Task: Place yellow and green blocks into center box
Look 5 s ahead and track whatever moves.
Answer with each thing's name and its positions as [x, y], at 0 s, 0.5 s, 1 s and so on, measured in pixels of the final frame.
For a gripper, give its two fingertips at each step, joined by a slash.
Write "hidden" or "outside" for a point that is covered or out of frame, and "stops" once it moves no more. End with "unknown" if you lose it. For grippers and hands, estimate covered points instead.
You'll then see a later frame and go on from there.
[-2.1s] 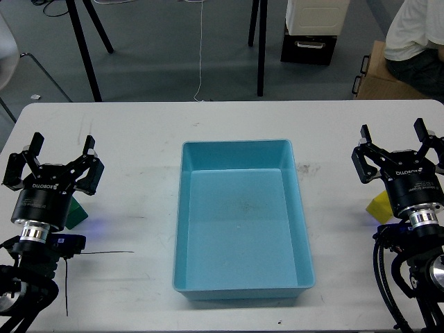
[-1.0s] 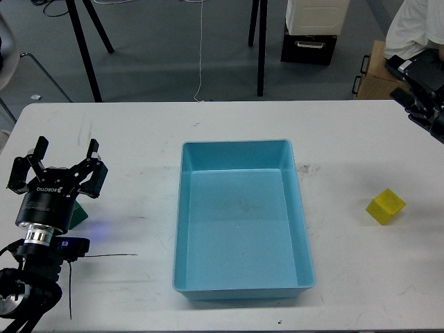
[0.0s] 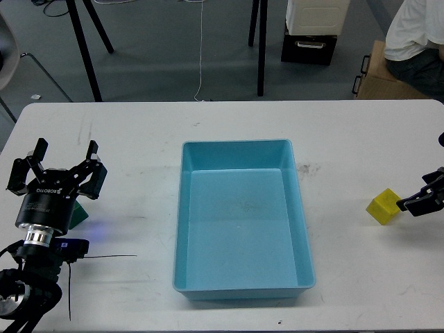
yellow block: [386, 207] [386, 207] [386, 207] [382, 203] [354, 163] [290, 116] [250, 177] [236, 212] [234, 223] stops
left gripper: [43, 139]/[94, 142] [45, 140]/[96, 142] [45, 141]/[96, 142] [44, 141]/[95, 142] [43, 140]/[94, 142] [39, 138]/[90, 139] [33, 134]/[84, 134] [14, 118]/[66, 119] [0, 94]/[42, 96] [0, 57]/[10, 61] outside
right gripper: [398, 204]/[423, 178] [384, 211]/[407, 184] [380, 223]/[401, 197] [370, 217]/[391, 193] [346, 176]/[365, 152] [284, 130]/[299, 103] [249, 191]/[255, 166] [232, 217]/[236, 183] [226, 196]/[233, 157] [222, 115]/[243, 84] [254, 37]/[279, 23]

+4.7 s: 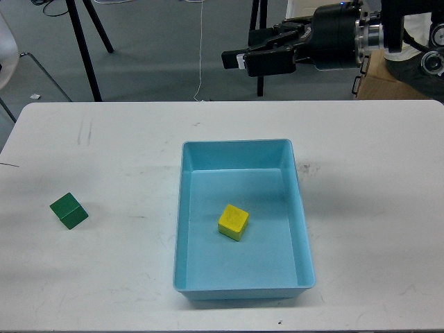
green block: [69, 211] [69, 211] [69, 211] [69, 211] [70, 209] [71, 199] [72, 188] [133, 149] [207, 175] [226, 204] [227, 211]
left gripper: outside outside outside [33, 144]/[62, 169] [46, 188]/[69, 218] [55, 182]/[75, 207] [64, 176]/[81, 195] [127, 135]/[145, 159] [204, 162]/[215, 187] [226, 190]/[233, 216] [231, 191]/[235, 223]
right gripper: [224, 60]/[250, 37] [282, 15]/[307, 9] [349, 34]/[366, 12] [388, 75]/[397, 36] [389, 91]/[396, 53] [394, 90]/[401, 52] [399, 88]/[406, 51] outside outside outside outside

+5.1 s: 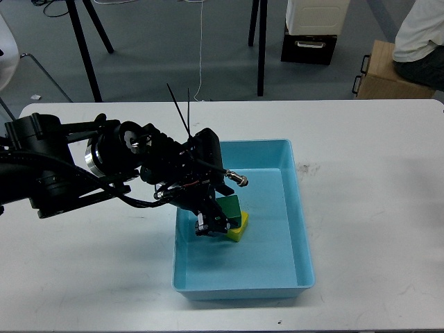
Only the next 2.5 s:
left gripper: [232, 191]/[237, 225] [246, 125]/[267, 149] [179, 30]/[196, 66] [93, 54]/[137, 85] [72, 105]/[125, 119] [74, 129]/[126, 136]
right gripper: outside [418, 87]/[424, 53] [369, 37]/[407, 11] [368, 47]/[424, 20] [398, 102]/[440, 90] [409, 131]/[443, 126]

